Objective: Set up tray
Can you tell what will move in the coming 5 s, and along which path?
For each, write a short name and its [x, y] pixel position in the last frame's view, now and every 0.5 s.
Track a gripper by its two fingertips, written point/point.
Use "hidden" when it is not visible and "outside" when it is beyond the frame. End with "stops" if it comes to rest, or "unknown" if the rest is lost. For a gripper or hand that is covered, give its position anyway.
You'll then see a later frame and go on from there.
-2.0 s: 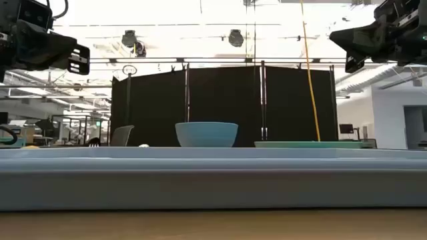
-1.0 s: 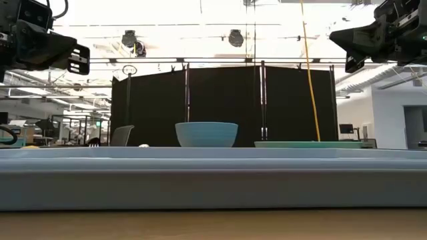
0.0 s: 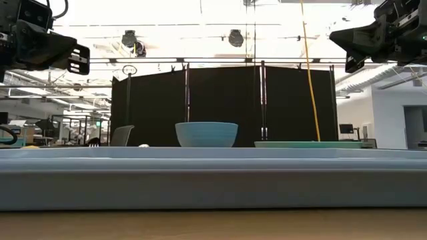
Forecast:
robot's left gripper: [73, 40]/[71, 40] [73, 40]/[71, 40] [73, 40]/[71, 40] [73, 40]/[71, 40] [73, 40]/[71, 39] [79, 44]/[76, 43] [84, 47]/[81, 46] stops
robot's right gripper: [330, 52]/[330, 52] [330, 51]/[330, 51] [330, 51]/[330, 51] [330, 51]/[330, 51] [331, 40]/[331, 40] [321, 54]/[324, 56] [321, 90]/[333, 89] [330, 118]/[342, 118] [329, 139]/[341, 136] [325, 147]/[336, 147] [335, 150]/[342, 149]

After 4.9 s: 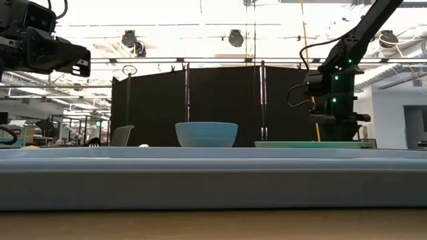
green plate: [309, 147] [308, 146] [302, 138] [300, 116] [302, 63] [306, 55] [307, 95] [307, 135] [310, 145] stops
robot's right gripper: [334, 150]/[342, 148] [336, 149]/[337, 149] [329, 128]/[329, 128] [328, 106]/[328, 106] [318, 67]/[318, 67] [303, 69]/[303, 69] [290, 107]/[290, 107] [278, 134]/[278, 134] [278, 136]/[278, 136] [272, 104]/[270, 105] [284, 25]/[284, 25]

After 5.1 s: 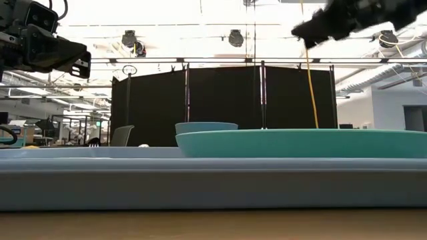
blue bowl: [207, 137] [207, 137] [207, 137] [207, 137] [207, 137] [207, 137] [207, 137] [207, 137] [207, 137] [208, 134] [208, 119]
robot's left gripper: [84, 47]/[82, 46] [85, 47]/[82, 46] [86, 44]/[83, 43] [87, 46]/[85, 44] [103, 60]/[102, 59] [137, 55]/[137, 53] [198, 61]/[197, 60] [210, 101]/[199, 100] [204, 130]/[193, 134] [202, 137]/[196, 140] [199, 126]/[199, 127]
robot's right gripper: [292, 33]/[292, 33] [315, 49]/[315, 49] [322, 46]/[322, 46] [323, 47]/[323, 47] [320, 48]/[320, 48] [320, 48]/[320, 48] [320, 50]/[320, 50] [321, 56]/[321, 56] stops

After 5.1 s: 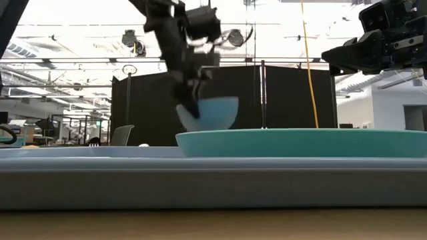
blue bowl: [208, 116] [260, 70] [282, 111] [291, 113] [295, 113] stops
robot's left gripper: [201, 117]/[201, 117] [239, 72]/[239, 72] [248, 120]/[248, 121] [258, 121]/[247, 123] [260, 98]/[227, 100] [164, 33]/[144, 18] [108, 86]/[104, 80] [74, 128]/[67, 121] [68, 141]/[63, 134] [59, 152]/[52, 144] [54, 158]/[46, 149]
robot's right gripper: [321, 56]/[321, 56] [312, 56]/[311, 56] [311, 55]/[311, 55] [311, 55]/[311, 55] [312, 56]/[312, 56] [312, 59]/[312, 60] [312, 58]/[312, 58] [311, 53]/[311, 53] [312, 58]/[312, 58] stops

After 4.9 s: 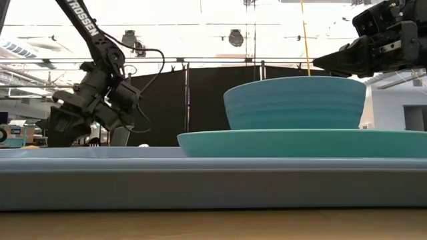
yellow cloth napkin: [30, 150] [30, 150] [40, 145] [51, 140] [59, 137] [58, 146] [52, 151] stops
robot's left gripper: [53, 156]/[46, 148] [60, 162]/[52, 156] [56, 159]/[55, 158] [84, 113]/[84, 113] [66, 119]/[66, 119] [83, 125]/[80, 125] [136, 71]/[133, 63] [104, 98]/[104, 97] [75, 124]/[74, 124] [49, 126]/[49, 126] [10, 139]/[10, 139]
robot's right gripper: [312, 62]/[312, 62] [312, 59]/[312, 59] [312, 59]/[312, 59] [312, 58]/[312, 58] [312, 56]/[312, 56] stops

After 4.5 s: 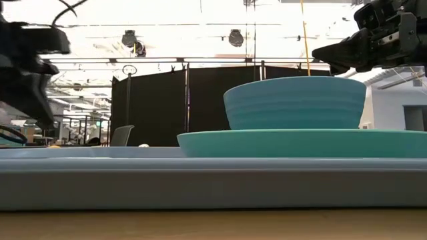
yellow cloth napkin: [52, 151] [52, 151] [52, 151] [52, 151] [52, 151] [52, 151] [52, 151] [42, 149] [36, 120] [72, 88] [124, 66]
robot's left gripper: [49, 126]/[49, 126] [10, 139]/[10, 139] outside outside outside outside outside outside [9, 94]/[9, 94] [72, 25]/[72, 25] [120, 6]/[120, 6]
robot's right gripper: [311, 53]/[311, 53] [311, 54]/[311, 54] [311, 54]/[311, 54] [311, 54]/[311, 54] [311, 54]/[311, 54] [311, 54]/[311, 54] [311, 54]/[311, 54] [311, 54]/[311, 54] [311, 50]/[311, 50] [311, 48]/[311, 48] [311, 42]/[311, 42]

